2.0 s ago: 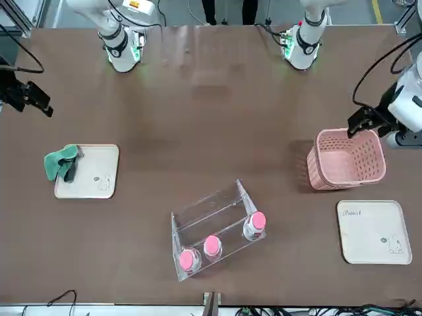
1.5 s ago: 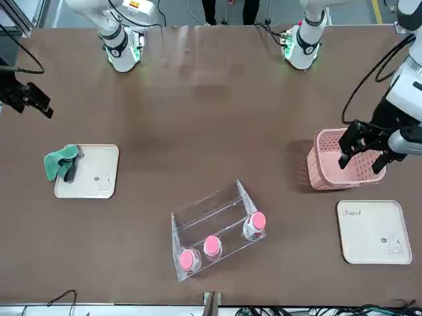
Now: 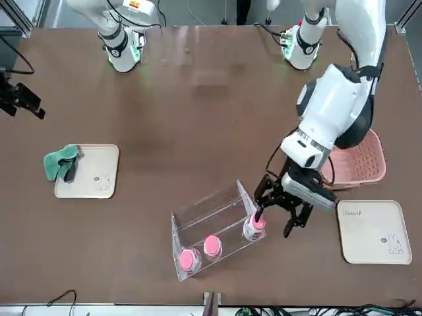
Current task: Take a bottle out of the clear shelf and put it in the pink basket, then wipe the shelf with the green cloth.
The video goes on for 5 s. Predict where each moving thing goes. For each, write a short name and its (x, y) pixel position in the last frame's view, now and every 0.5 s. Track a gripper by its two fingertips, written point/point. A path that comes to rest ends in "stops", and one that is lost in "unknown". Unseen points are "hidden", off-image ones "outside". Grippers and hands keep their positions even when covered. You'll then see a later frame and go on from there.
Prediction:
white bottle with pink cap: (255, 226) (255, 226) (255, 226) (255, 226) (255, 226) (255, 226) (255, 226) (258, 226) (266, 227) (280, 225) (321, 211)
left gripper: (43, 118)/(13, 116) (40, 118)/(11, 116) (41, 119)/(12, 117) (33, 120)/(7, 124) (27, 128)/(8, 137) (31, 138)/(20, 149) (37, 149)/(29, 156) (35, 157)/(30, 161) (40, 158)/(35, 161) (45, 158)/(40, 161) (49, 156)/(44, 160)
right gripper: (256, 221)/(286, 237) (252, 214)/(279, 230) (250, 211)/(277, 227) (251, 212)/(273, 225) (253, 217)/(268, 227) (252, 218)/(267, 228) (253, 219)/(267, 228) (258, 220)/(272, 228) (267, 221)/(282, 230) (283, 220)/(299, 228) (325, 208)/(342, 213)

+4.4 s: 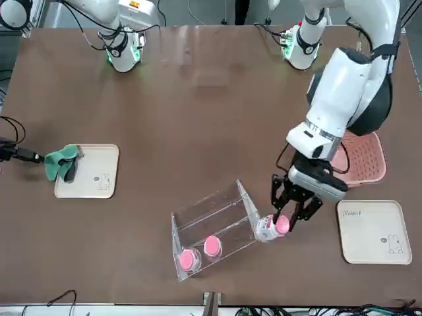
white bottle with pink cap: (272, 228) (313, 214) (345, 195) (359, 174) (363, 154) (361, 148) (360, 146) (355, 151) (352, 154) (349, 156) (346, 157)
green cloth: (61, 163) (61, 163) (61, 163) (62, 163) (64, 163) (65, 164) (70, 166) (82, 174) (128, 166) (156, 172) (176, 184)
left gripper: (44, 159)/(40, 161) (48, 157)/(43, 160) (51, 156)/(46, 160) (54, 157)/(50, 160) (57, 157)/(55, 160) (60, 158)/(58, 160) (64, 162)/(62, 164) (78, 169)/(78, 173) (129, 157)/(128, 161) (158, 161)/(156, 164) (179, 171)/(177, 173)
right gripper: (274, 223)/(290, 231) (316, 210)/(333, 216) (351, 189)/(368, 194) (368, 165)/(384, 170) (374, 144)/(388, 149) (372, 136)/(385, 141) (371, 135)/(383, 139) (364, 140)/(376, 144) (361, 144)/(372, 148) (359, 145)/(370, 149) (357, 146)/(369, 150)

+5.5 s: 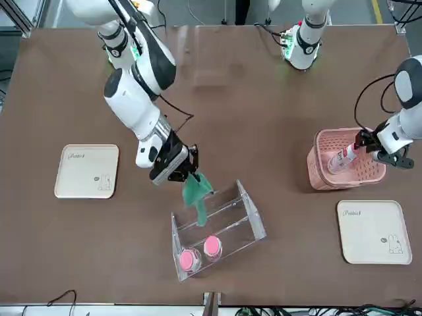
green cloth: (197, 195) (201, 207) (195, 217) (196, 223) (202, 224) (206, 225) (212, 223) (218, 222) (222, 222) (216, 225) (207, 229)
left gripper: (200, 180)/(198, 182) (204, 193)/(202, 195) (199, 203)/(197, 205) (200, 210)/(198, 211) (206, 211)/(204, 213) (210, 213)/(207, 214) (216, 212)/(213, 214) (222, 212)/(220, 213) (225, 214)/(223, 215) (214, 220)/(212, 221) (202, 227)/(200, 228)
right gripper: (355, 147)/(367, 151) (358, 147)/(382, 152) (361, 151)/(387, 156) (362, 147)/(391, 152) (365, 138)/(396, 142) (368, 138)/(399, 142) (365, 136)/(395, 140) (361, 135)/(391, 138) (358, 133)/(388, 138) (355, 134)/(385, 140) (354, 137)/(385, 143)

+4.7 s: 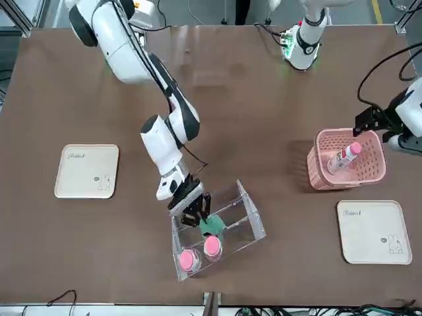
green cloth: (212, 227) (204, 230) (201, 232) (208, 230) (217, 226) (218, 226) (206, 230) (208, 229) (226, 221) (228, 223) (204, 231)
left gripper: (208, 223)/(205, 224) (198, 230)/(196, 231) (200, 231)/(198, 232) (208, 226)/(206, 227) (219, 220)/(216, 221) (218, 220)/(216, 222) (201, 229)/(199, 231) (204, 224)/(202, 225) (226, 206)/(223, 207) (224, 209)/(222, 211) (199, 226)/(196, 228)
right gripper: (354, 136)/(384, 142) (355, 138)/(385, 144) (355, 138)/(385, 144) (355, 141)/(385, 147) (355, 144)/(386, 151) (356, 147)/(387, 153) (359, 146)/(390, 151) (363, 142)/(396, 147) (367, 142)/(399, 147) stops

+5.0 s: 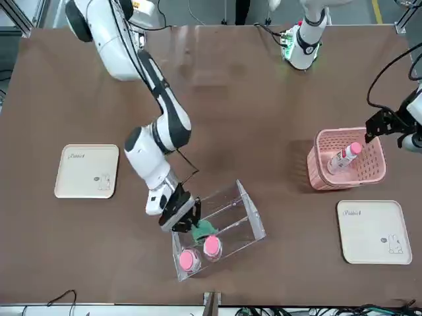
green cloth: (204, 231) (196, 220) (193, 209) (195, 202) (203, 195) (207, 196) (206, 203) (210, 202) (222, 197) (216, 203) (210, 208)
left gripper: (199, 226)/(196, 228) (196, 204)/(193, 206) (192, 188)/(189, 189) (194, 181)/(192, 182) (203, 176)/(200, 178) (206, 182)/(204, 184) (207, 194)/(204, 196) (213, 194)/(210, 196) (228, 190)/(225, 192) (214, 204)/(211, 206) (205, 213)/(202, 214)

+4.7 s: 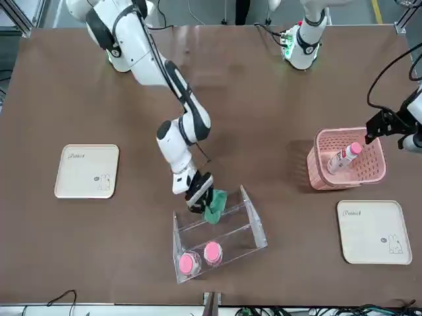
green cloth: (214, 206) (208, 209) (208, 209) (214, 206) (209, 210) (197, 216) (183, 202) (156, 181) (117, 167) (84, 155) (71, 152)
left gripper: (208, 209)/(206, 211) (203, 215)/(200, 217) (210, 207)/(207, 208) (220, 199)/(217, 201) (212, 208)/(209, 210) (196, 216)/(194, 218) (183, 196)/(181, 198) (155, 176)/(153, 178) (114, 160)/(112, 164) (79, 146)/(78, 150) (66, 141)/(65, 145)
right gripper: (367, 144)/(400, 148) (366, 144)/(398, 148) (364, 144)/(397, 148) (363, 140)/(395, 145) (362, 138)/(394, 143) (362, 138)/(393, 143) (360, 138)/(392, 140) (358, 137)/(389, 137) stops

